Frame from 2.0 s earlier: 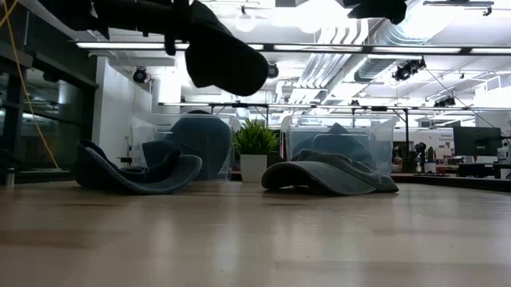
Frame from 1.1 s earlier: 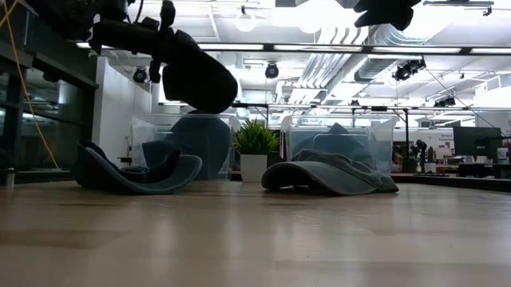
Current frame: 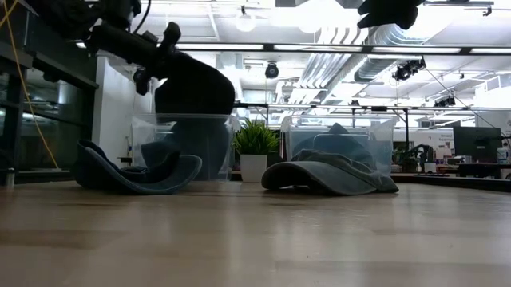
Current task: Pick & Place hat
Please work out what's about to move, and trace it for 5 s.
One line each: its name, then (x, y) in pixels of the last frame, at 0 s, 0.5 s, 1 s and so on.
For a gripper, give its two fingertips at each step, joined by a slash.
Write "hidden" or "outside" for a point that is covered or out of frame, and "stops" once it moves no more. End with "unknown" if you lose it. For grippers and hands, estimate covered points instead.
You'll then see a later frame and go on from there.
black baseball cap: (194, 90) (188, 107) (188, 108) (197, 102) (201, 94) (204, 86) (206, 82) (207, 81) (210, 78) (212, 75) (213, 73)
robot's left gripper: (189, 77)/(189, 77) (191, 99)/(191, 99) (190, 102)/(191, 102) (200, 84)/(201, 84) (203, 70)/(203, 70) (202, 70)/(202, 70) (205, 66)/(205, 66) (206, 64)/(206, 64) (208, 58)/(208, 58) (210, 55)/(210, 55) (211, 55)/(211, 54)
robot's right gripper: (357, 14)/(357, 26) (356, 14)/(356, 27) (353, 40)/(353, 51) (351, 39)/(351, 50) (347, 37)/(349, 48) (277, 38)/(284, 36) (248, 74)/(258, 69) (239, 85)/(246, 82) (239, 89)/(245, 86) (225, 91)/(230, 89) (226, 91)/(226, 90)

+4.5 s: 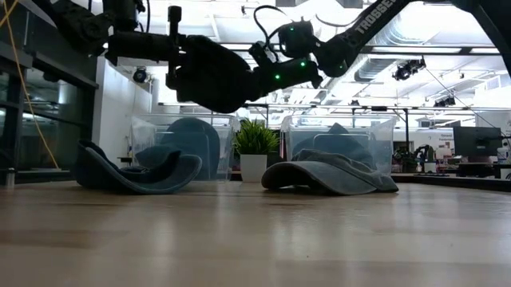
black baseball cap: (212, 75) (213, 73) (215, 72) (216, 70) (216, 69) (217, 68) (216, 71) (211, 76) (202, 81) (193, 88) (187, 99)
robot's left gripper: (210, 55)/(210, 55) (211, 55)/(211, 54) (213, 50)/(213, 49) (204, 46)/(204, 46) (195, 31)/(195, 31) (194, 51)/(195, 47) (178, 39)/(185, 30) (166, 26)/(173, 17) (166, 30)/(173, 22) (166, 36)/(174, 27) (165, 40)/(173, 31)
robot's right gripper: (225, 91)/(230, 89) (226, 91)/(226, 90) (226, 94)/(227, 94) (229, 93)/(229, 93) (226, 78)/(226, 78) (233, 83)/(233, 83) (237, 89)/(237, 89) (235, 85)/(235, 85) (221, 96)/(221, 96) (219, 100)/(219, 100) (216, 99)/(219, 103)

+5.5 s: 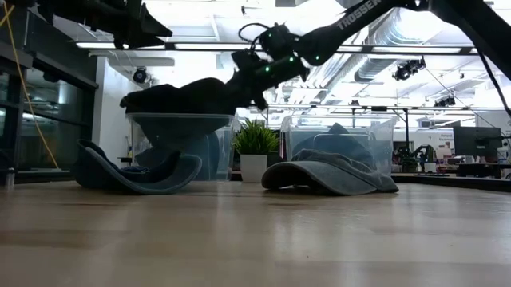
black baseball cap: (180, 110) (180, 110) (180, 110) (180, 110) (181, 111) (182, 113) (185, 116) (188, 119) (193, 121) (200, 122) (198, 122)
clear plastic bin: (181, 147) (181, 147) (181, 147) (181, 147) (181, 147) (181, 147) (182, 147) (182, 147) (188, 147) (196, 147) (195, 147)
blue baseball cap: (182, 153) (182, 153) (182, 153) (182, 153) (182, 153) (182, 153) (182, 153) (183, 154) (187, 154) (193, 155) (193, 155)
robot's left gripper: (165, 44)/(173, 36) (151, 63)/(163, 59) (122, 80)/(141, 77) (106, 99)/(129, 93) (108, 104)/(131, 96) (105, 91)/(128, 84) (91, 109)/(117, 106) (124, 110)/(147, 103) (146, 125)/(168, 118) (150, 117)/(170, 108) (133, 90)/(151, 79)
robot's right gripper: (216, 93)/(220, 98) (231, 66)/(234, 71) (265, 91)/(265, 91) (280, 96)/(280, 96) (280, 97)/(280, 96) (282, 97)/(282, 97) (283, 98)/(283, 98) (284, 98)/(284, 98) (285, 99)/(285, 99) (290, 101)/(290, 101) (290, 99)/(290, 99)

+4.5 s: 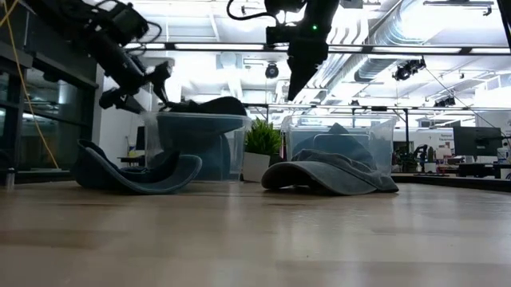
robot's left gripper: (150, 117)/(170, 108) (133, 90)/(151, 79) (121, 88)/(136, 72) (140, 96)/(151, 75) (144, 80)/(149, 53) (152, 76)/(154, 48) (161, 79)/(164, 50) stops
robot's right gripper: (290, 101)/(290, 101) (290, 99)/(290, 99) (322, 133)/(322, 133) (364, 132)/(364, 132) (372, 104)/(372, 104) (355, 158)/(352, 156) (333, 147)/(336, 143) (330, 162)/(335, 158) (328, 165)/(333, 164) stops

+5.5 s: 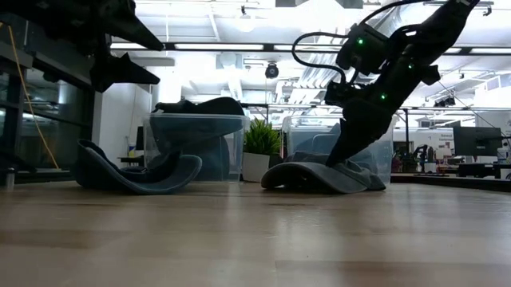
gray baseball cap: (323, 173) (323, 172) (325, 155) (327, 133) (334, 110) (347, 85) (360, 60) (367, 52) (369, 54) stops
robot's left gripper: (159, 80)/(163, 49) (159, 81)/(164, 49) (159, 81)/(164, 49) (159, 81)/(164, 48) (187, 90)/(197, 58) (218, 89)/(230, 51) (276, 60)/(284, 21) (325, 54)/(336, 17) (335, 60)/(344, 40) (338, 50)/(338, 49) (338, 55)/(338, 55)
robot's right gripper: (327, 167)/(328, 167) (328, 167)/(328, 167) (328, 167)/(328, 167) (328, 147)/(328, 147) (344, 87)/(344, 87) (370, 48)/(370, 48) (370, 47)/(370, 47) (369, 46)/(369, 46) (367, 44)/(367, 43) (365, 44)/(365, 44) (358, 45)/(362, 43)

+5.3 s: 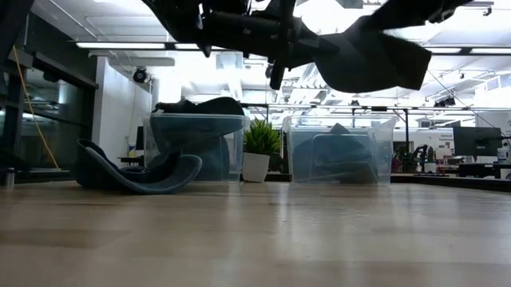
gray baseball cap: (371, 58) (374, 62) (361, 71) (346, 66) (333, 55) (327, 53) (327, 58) stops
robot's left gripper: (337, 56)/(338, 56) (336, 63)/(336, 63) (332, 68)/(332, 68) (310, 65)/(310, 65) (295, 39)/(295, 40) (279, 49)/(279, 50) (280, 46)/(280, 47) (281, 46)/(281, 47) (282, 46)/(282, 47) (284, 47)/(283, 47) (289, 47)/(287, 50)
robot's right gripper: (359, 26)/(366, 26) outside outside outside outside outside (355, 36)/(350, 26) (348, 59)/(344, 53) (346, 67)/(342, 65) (341, 63)/(340, 63) (341, 63)/(341, 63)

